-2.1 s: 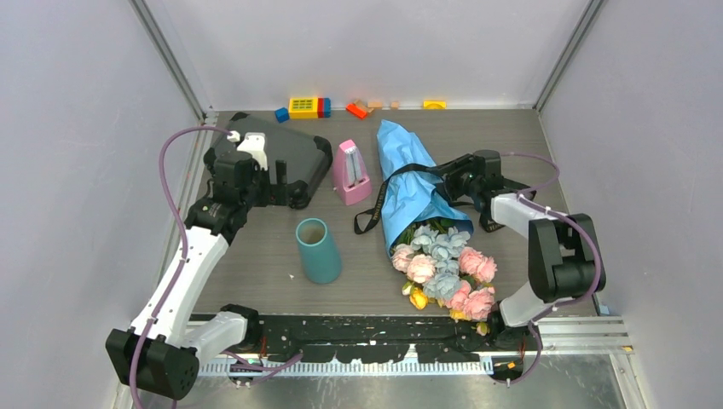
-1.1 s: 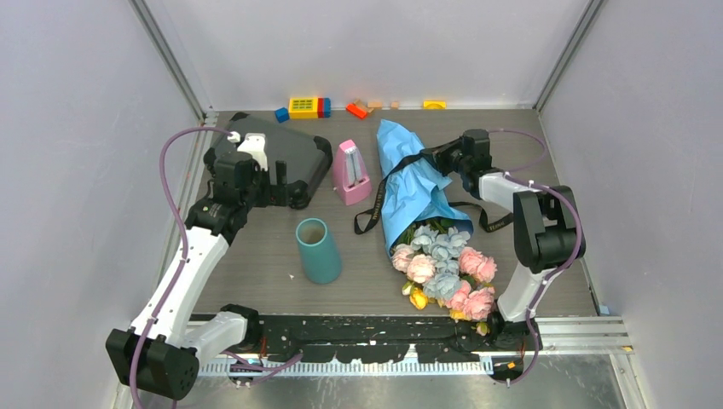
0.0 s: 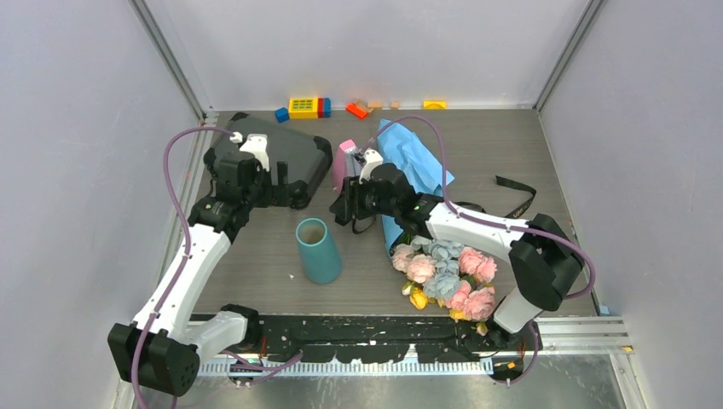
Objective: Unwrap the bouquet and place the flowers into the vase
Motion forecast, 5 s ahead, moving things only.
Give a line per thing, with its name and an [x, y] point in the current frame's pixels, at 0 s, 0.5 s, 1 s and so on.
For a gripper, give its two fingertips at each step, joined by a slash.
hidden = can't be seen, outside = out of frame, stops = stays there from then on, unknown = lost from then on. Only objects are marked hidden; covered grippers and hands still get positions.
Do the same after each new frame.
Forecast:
blue wrapping paper: [417, 184] [417, 184] [416, 186] [416, 186] [417, 188] [437, 184] [449, 177] [450, 175] [451, 174] [448, 173] [442, 172]
black ribbon: [438, 204] [438, 204] [427, 208] [414, 213] [413, 214] [434, 207] [443, 204] stops
pale peach flower stem: [413, 241] [413, 241] [413, 241] [413, 241] [414, 240] [425, 229] [428, 223] stops
blue flower stem: [438, 243] [438, 243] [438, 243] [438, 243] [439, 243] [449, 237] stops
robot's right gripper: [332, 208]/[345, 204] [346, 201]/[372, 187] [370, 179]/[400, 165] [394, 169]/[424, 162] [401, 183]/[427, 177] [433, 179]/[451, 177] [442, 170]/[470, 172] [488, 169]/[510, 185] [483, 170]/[495, 184] [478, 167]/[478, 167] [430, 148]/[430, 148]

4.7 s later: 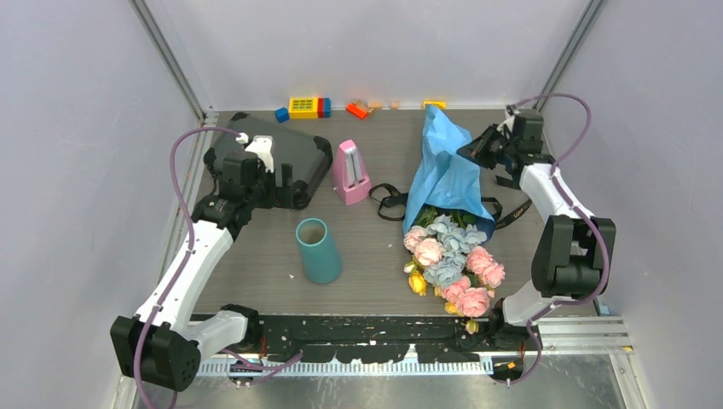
blue wrapping paper: [446, 172] [438, 173] [430, 175] stops
robot's right gripper: [459, 153]/[459, 153] [408, 157]/[408, 157] [387, 153]/[393, 155] [393, 136]/[414, 139] [408, 147]/[425, 152] [379, 165]/[396, 168] [374, 168]/[394, 169] [395, 151]/[421, 145] [406, 194]/[430, 179] [412, 192]/[432, 175] [439, 172]/[439, 172]

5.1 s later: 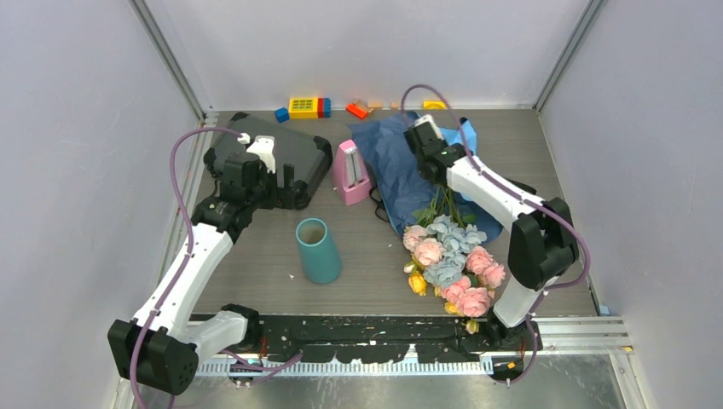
blue wrapping paper: [427, 173] [444, 174] [450, 173] [453, 173] [453, 173] [453, 173] [453, 173] [453, 172] [454, 170] stops
robot's right gripper: [454, 167]/[454, 167] [517, 179]/[517, 179] [540, 190]/[555, 196] [533, 144]/[559, 158] [485, 167]/[499, 174] [495, 193]/[506, 200] [503, 196]/[514, 204] [471, 164]/[480, 169] [458, 137]/[465, 142] [452, 111]/[457, 119] [452, 111]/[459, 121]

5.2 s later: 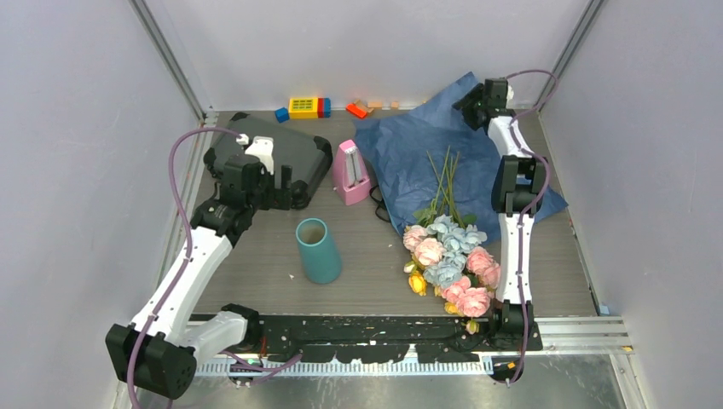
pale peach flower stem: [428, 223] [428, 223] [428, 223] [428, 223] [427, 222] [425, 221] [422, 217] [420, 207] [421, 205] [422, 221] [427, 233]
robot's left gripper: [253, 188]/[287, 192] [250, 187]/[285, 190] [250, 188]/[285, 190] [252, 188]/[286, 191] [252, 188]/[286, 191] [252, 188]/[286, 191] [252, 188]/[286, 191] [254, 188]/[288, 191] [302, 181]/[329, 201] [355, 185]/[370, 220] [402, 211]/[402, 251]
robot's right gripper: [452, 106]/[462, 118] [462, 101]/[477, 111] [440, 171]/[450, 176] [435, 191]/[443, 194] [436, 192]/[442, 195] [436, 195]/[437, 195] [430, 187]/[430, 187] [431, 170]/[431, 170] [418, 162]/[418, 162] [401, 183]/[401, 183] [397, 197]/[397, 197]

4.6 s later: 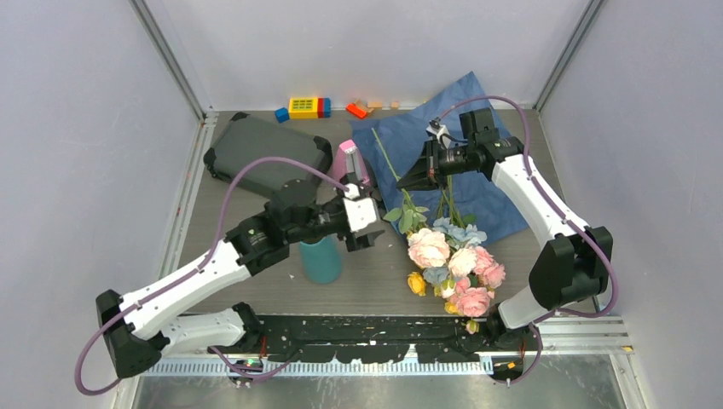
pale peach flower stem: [423, 226] [429, 236] [430, 236] [439, 233] [444, 227] [431, 194] [369, 128] [277, 80] [294, 109] [305, 141] [309, 164]
robot's left gripper: [374, 191]/[385, 230] [407, 210]/[406, 250] [426, 212]/[425, 240] [434, 225]/[434, 227] [431, 222]/[431, 223] [413, 197]/[413, 198] [369, 126]/[371, 127] [297, 104]/[299, 105] [303, 131]/[305, 131] [311, 166]/[312, 166] [314, 185]/[315, 186]
robot's right gripper: [398, 188]/[398, 188] [397, 200]/[397, 200] [397, 202]/[397, 202] [397, 204]/[397, 204] [399, 189]/[410, 202] [442, 147]/[461, 161] [465, 147]/[489, 161] [467, 154]/[491, 167] [466, 156]/[490, 169] stops

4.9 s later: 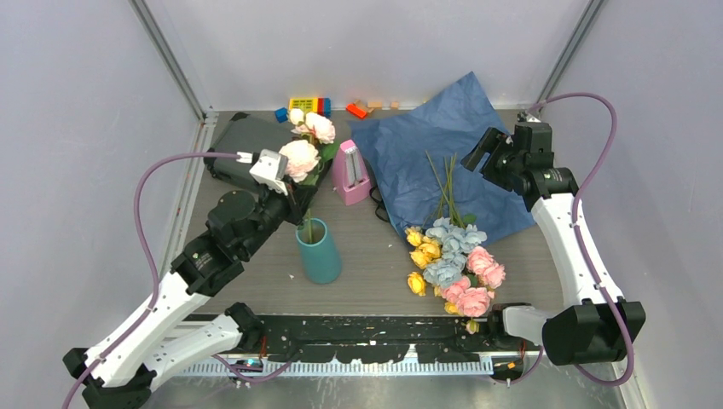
pale peach flower stem: [308, 164] [312, 166] [316, 168] stops
robot's left gripper: [313, 185]/[314, 185] [315, 191]/[320, 193] [304, 192]/[327, 200] [285, 183]/[319, 196] [264, 179]/[301, 191] stops
robot's right gripper: [464, 162]/[487, 174] [464, 162]/[487, 175] [463, 165]/[487, 177] [461, 175]/[478, 184] [444, 194]/[456, 198] [446, 187]/[454, 189] [449, 194]/[451, 194] [455, 191]/[455, 191] [459, 178]/[460, 178] [449, 197]/[456, 199] [452, 197]/[461, 199]

